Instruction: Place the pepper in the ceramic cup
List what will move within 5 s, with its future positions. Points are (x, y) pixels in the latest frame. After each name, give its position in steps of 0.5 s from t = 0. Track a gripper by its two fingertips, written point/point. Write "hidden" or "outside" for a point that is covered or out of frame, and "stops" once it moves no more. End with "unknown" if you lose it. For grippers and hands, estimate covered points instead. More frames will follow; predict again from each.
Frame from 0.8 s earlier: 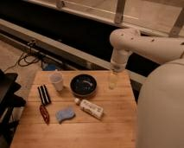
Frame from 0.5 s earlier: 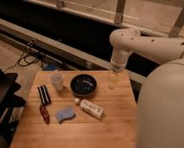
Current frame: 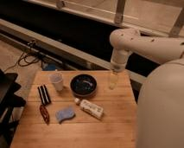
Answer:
robot's right gripper: (111, 88)/(115, 73) (111, 88)/(115, 73) (111, 88)/(115, 73) (109, 89)/(113, 73) (102, 89)/(105, 73) (97, 89)/(100, 72) (92, 88)/(95, 71) (89, 87)/(92, 70) (86, 87)/(88, 70) (83, 87)/(86, 70) (79, 88)/(82, 70)

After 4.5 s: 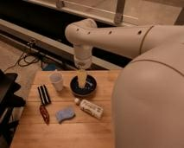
robot's right gripper: (83, 87)/(86, 70) (79, 88)/(82, 70) (74, 88)/(78, 71) (70, 92)/(74, 73) (50, 98)/(53, 79) (42, 102)/(46, 81) (36, 107)/(40, 87) (41, 114)/(48, 94) (45, 124)/(53, 104) (40, 128)/(48, 107) (40, 126)/(49, 106)

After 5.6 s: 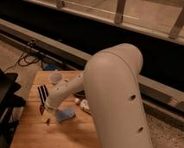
red chili pepper: (45, 114) (43, 113) (41, 111) (40, 109) (38, 108) (36, 106) (35, 105) (33, 103) (31, 103) (29, 102) (30, 91)
robot's right gripper: (43, 121)/(49, 102) (41, 122)/(46, 103) (41, 124)/(47, 106) (43, 123)/(47, 110) (45, 119)/(48, 112) (46, 114)/(46, 112) (43, 110)/(43, 108) (39, 104)/(40, 102) (37, 102)/(37, 100) (36, 103)/(37, 101) (37, 90)/(37, 89)

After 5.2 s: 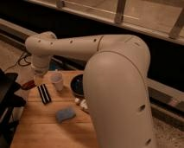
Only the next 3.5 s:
red chili pepper: (31, 84) (38, 81) (44, 78) (50, 75) (56, 72) (62, 69) (68, 67) (65, 68)
robot's right gripper: (38, 84)/(38, 83) (51, 74)/(51, 73) (51, 80)/(51, 79) (45, 77)/(45, 76) (47, 74)/(47, 73) (63, 70)/(63, 69) (74, 68)/(75, 67) (68, 69)/(68, 68)

